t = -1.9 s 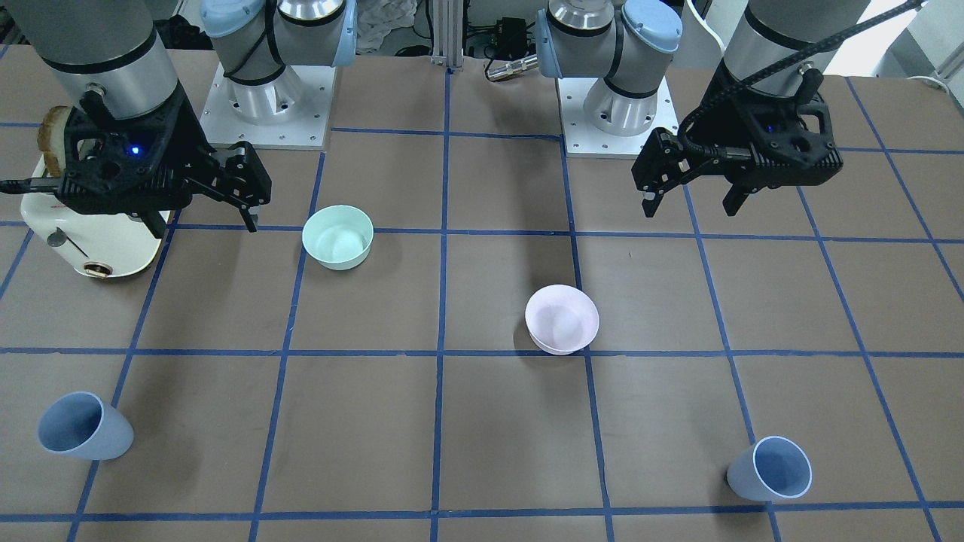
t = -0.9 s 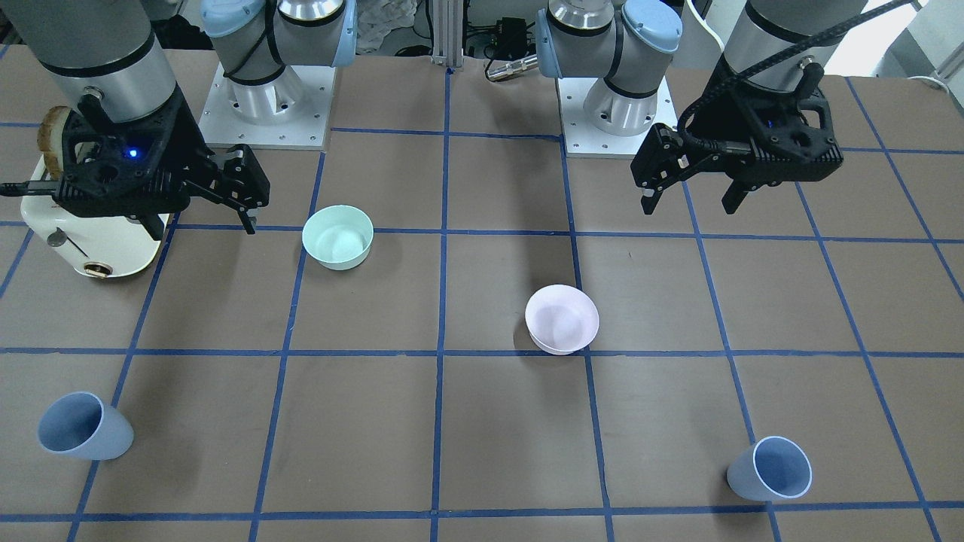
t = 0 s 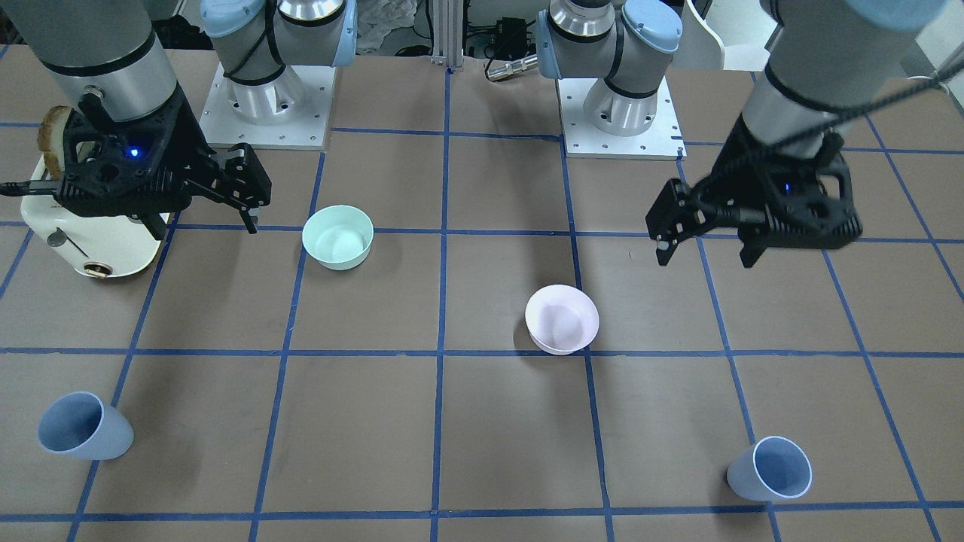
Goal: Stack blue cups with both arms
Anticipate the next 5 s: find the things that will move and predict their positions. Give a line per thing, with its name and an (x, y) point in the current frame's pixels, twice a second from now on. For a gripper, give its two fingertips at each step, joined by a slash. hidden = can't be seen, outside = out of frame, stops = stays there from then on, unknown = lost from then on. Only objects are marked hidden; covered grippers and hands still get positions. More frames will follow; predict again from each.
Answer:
blue cup: (770, 470) (768, 470) (767, 470) (763, 470) (749, 468) (634, 464) (514, 461) (459, 477) (437, 504) (432, 506) (428, 506)
robot's left gripper: (742, 271)/(665, 269) (773, 419)/(703, 411) (772, 457)/(708, 447) (745, 456)/(728, 453) (728, 452)/(725, 452) (582, 428)/(579, 428) (469, 426)/(465, 426) (430, 471)/(427, 471) (427, 489)/(415, 489) (449, 480)/(390, 483) (502, 354)/(418, 352)
robot's right gripper: (252, 229)/(167, 235) (251, 230)/(167, 236) (251, 230)/(167, 236) (253, 230)/(169, 236) (252, 231)/(169, 237) (231, 236)/(147, 240) (111, 265)/(28, 265) (42, 352)/outside (28, 418)/outside (54, 434)/outside (70, 432)/outside

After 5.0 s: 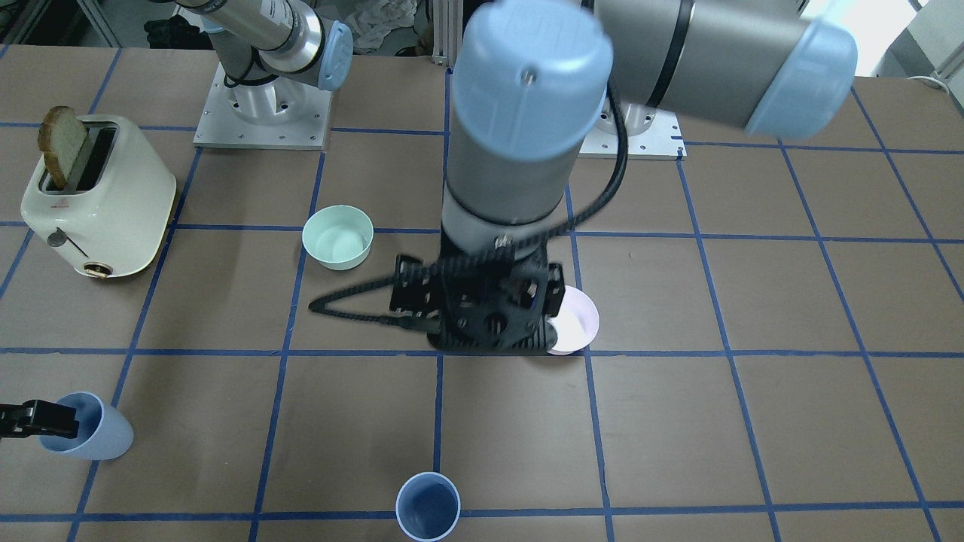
blue cup: (86, 426) (85, 426) (80, 425) (75, 423) (153, 431) (249, 440) (336, 452) (396, 474) (411, 488) (414, 498) (417, 499)
robot's left gripper: (510, 335)/(426, 333) (596, 201)/(520, 202) (596, 199)/(529, 200) (632, 213)/(560, 208) (680, 205)/(605, 202) stops
robot's right gripper: (72, 432)/(1, 439) (87, 422)/(21, 429) (74, 428)/(46, 431) (50, 429)/(46, 429) (77, 423)/(73, 423) (195, 416)/(191, 415) (317, 443)/(313, 442) (376, 461)/(373, 461) (384, 490)/(381, 489) stops

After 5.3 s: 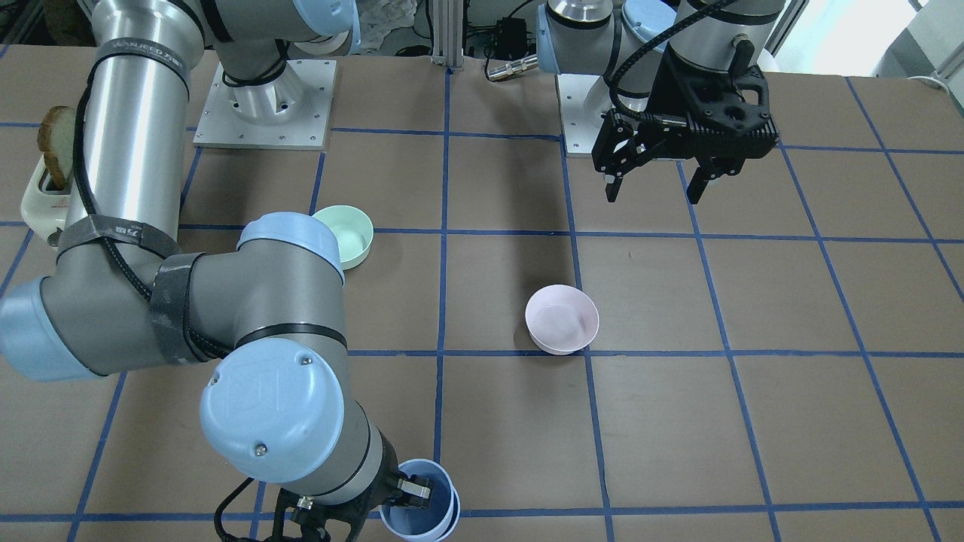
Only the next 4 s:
robot's right gripper: (391, 491)/(388, 490) (408, 489)/(386, 483) (398, 491)/(348, 483) (272, 424)/(185, 423) (271, 297)/(191, 297) (287, 261)/(209, 268) (271, 243)/(188, 250) stops

